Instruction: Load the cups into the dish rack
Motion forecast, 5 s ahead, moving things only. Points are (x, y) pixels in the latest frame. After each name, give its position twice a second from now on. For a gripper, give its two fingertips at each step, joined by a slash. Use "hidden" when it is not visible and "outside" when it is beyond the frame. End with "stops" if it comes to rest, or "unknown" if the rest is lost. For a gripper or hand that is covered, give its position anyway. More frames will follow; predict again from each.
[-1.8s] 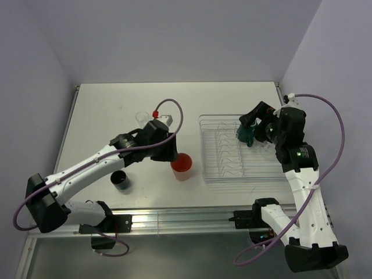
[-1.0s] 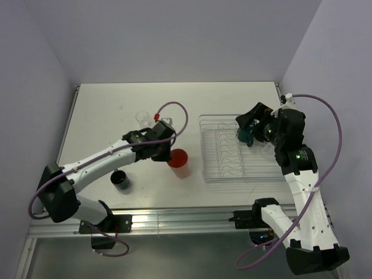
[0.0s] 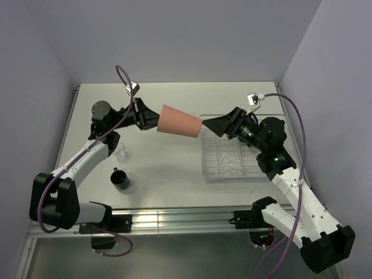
pink plastic cup: (178, 122) (178, 121) (177, 120) (178, 121) (221, 109) (261, 127) (255, 147) (252, 151) stops
robot's left gripper: (168, 120)/(168, 120) (168, 119)/(168, 119) (168, 119)/(168, 119) (167, 122)/(167, 119) (138, 114)/(143, 108) (133, 126)/(142, 120) (138, 130)/(147, 125) stops
robot's right gripper: (204, 121)/(211, 121) (194, 122)/(198, 120) (185, 126)/(188, 125) (184, 126)/(189, 125) (223, 113)/(236, 118) (259, 129)/(275, 138) (252, 146)/(268, 152) (248, 149)/(263, 155) stops

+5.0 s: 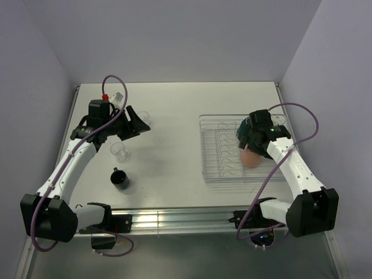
clear glass: (119, 152) (119, 152) (119, 152) (119, 152) (119, 151) (119, 144) (123, 134) (142, 126) (161, 118) (164, 117) (166, 118)
robot's left gripper: (139, 133)/(149, 128) (132, 134)/(142, 128) (115, 143)/(125, 137) (114, 150)/(123, 145) (117, 149)/(125, 145) (121, 146)/(121, 146) (125, 124)/(125, 124) (146, 112)/(146, 112) (154, 114)/(154, 114) (156, 114)/(156, 114) (158, 115)/(158, 115)
robot's right gripper: (245, 148)/(266, 156) (253, 139)/(274, 149) (239, 131)/(259, 138) (230, 129)/(249, 134) (228, 130)/(247, 135) (225, 131)/(244, 137) (221, 131)/(239, 135) (200, 125)/(213, 125) (177, 125)/(185, 120) (169, 122)/(176, 117) (167, 120)/(172, 117)

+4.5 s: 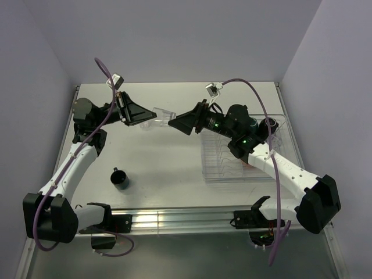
clear glass: (164, 117) (166, 119) (166, 119) (181, 120) (217, 126) (217, 130) (212, 130) (211, 132) stops
robot's left gripper: (156, 114)/(156, 114) (158, 115)/(158, 115) (159, 114)/(159, 114) (157, 112)/(158, 110) (144, 116)/(147, 113) (141, 120)/(145, 118) (141, 121)/(145, 119) (141, 122)/(145, 119) (141, 122)/(145, 120) (135, 124)/(140, 121) (127, 124)/(133, 121)
robot's right gripper: (169, 121)/(176, 117) (167, 120)/(171, 117) (167, 119)/(171, 117) (181, 121)/(188, 120) (210, 124)/(222, 126) (208, 131)/(219, 131) (206, 130)/(217, 130) (206, 131)/(217, 131) (204, 131)/(218, 130) (203, 129)/(219, 128) (210, 119)/(227, 119)

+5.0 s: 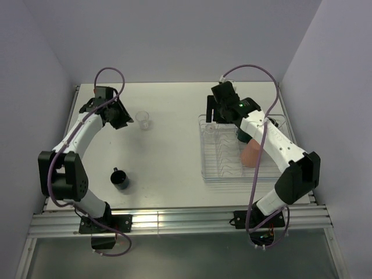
clear glass: (143, 120) (143, 120) (143, 121) (152, 109) (166, 110) (173, 119) (174, 120) (175, 120) (175, 120) (177, 119) (192, 122)
robot's left gripper: (127, 124)/(133, 121) (133, 121)/(139, 117) (136, 123)/(138, 121) (144, 112)/(144, 112) (163, 116)/(163, 116) (169, 119)/(169, 119) (171, 120)/(171, 120) (172, 120)/(172, 120) (173, 120)/(173, 120) (174, 120)/(173, 119) (156, 112)/(156, 108)
robot's right gripper: (210, 119)/(227, 119) (215, 121)/(233, 122) (216, 123)/(234, 124) (216, 124)/(234, 124) (200, 120)/(214, 118) (186, 120)/(195, 114) (180, 121)/(188, 116) (178, 121)/(184, 116) (178, 123)/(182, 119) (178, 121)/(183, 119) (194, 119)/(202, 118)

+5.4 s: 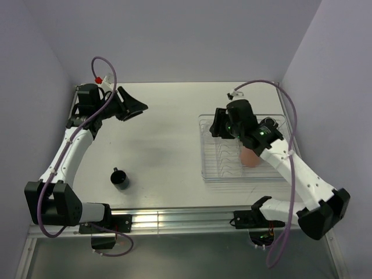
clear glass: (221, 131) (216, 142) (213, 146) (210, 146) stops
robot's left gripper: (142, 111)/(147, 106) (137, 121)/(143, 116) (136, 121)/(143, 117) (137, 122)/(143, 117) (136, 123)/(142, 119) (130, 130)/(137, 125) (130, 132)/(137, 127) stops
robot's right gripper: (211, 129)/(223, 130) (210, 144)/(222, 143) (207, 145)/(218, 144) (206, 145)/(218, 143) (205, 144)/(219, 142) (205, 142)/(217, 140) stops

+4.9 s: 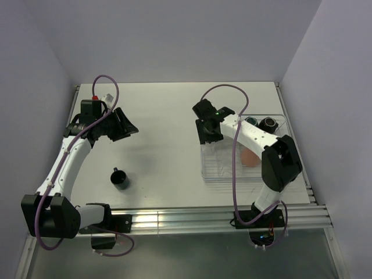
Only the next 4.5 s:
robot's left gripper: (130, 134)/(137, 130) (130, 134)/(138, 130) (130, 135)/(138, 131) (130, 135)/(138, 131) (127, 137)/(135, 133) (117, 158)/(124, 153) (116, 171)/(123, 167) (118, 174)/(125, 169) (120, 174)/(126, 169) (121, 176)/(128, 172)
robot's right gripper: (205, 143)/(215, 141) (206, 146)/(216, 143) (204, 146)/(216, 143) (205, 146)/(219, 142) (204, 142)/(218, 138) (208, 140)/(224, 137) (207, 141)/(222, 138) (206, 142)/(221, 139) stops

